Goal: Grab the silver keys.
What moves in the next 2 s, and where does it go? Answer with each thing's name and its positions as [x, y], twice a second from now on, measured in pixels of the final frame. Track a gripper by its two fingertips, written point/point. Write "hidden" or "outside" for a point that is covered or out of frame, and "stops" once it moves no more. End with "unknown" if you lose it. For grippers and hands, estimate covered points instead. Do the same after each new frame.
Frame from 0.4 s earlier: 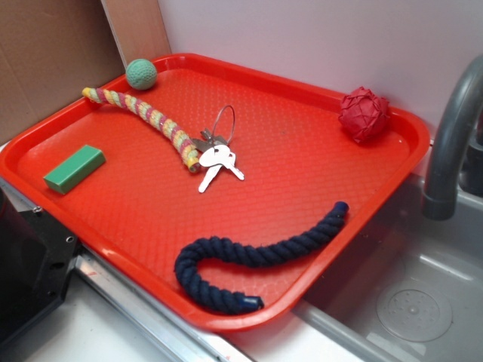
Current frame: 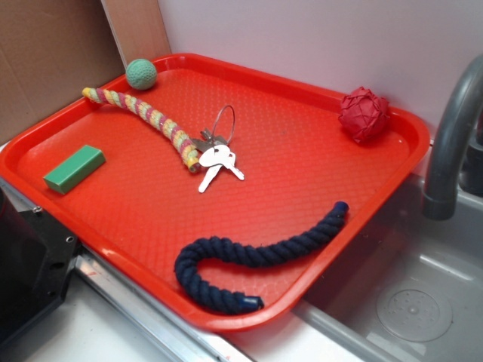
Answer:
robot's right gripper: outside [138, 92]/[186, 98] [209, 149]/[255, 160] [221, 148]/[244, 156] [217, 133]/[229, 137]

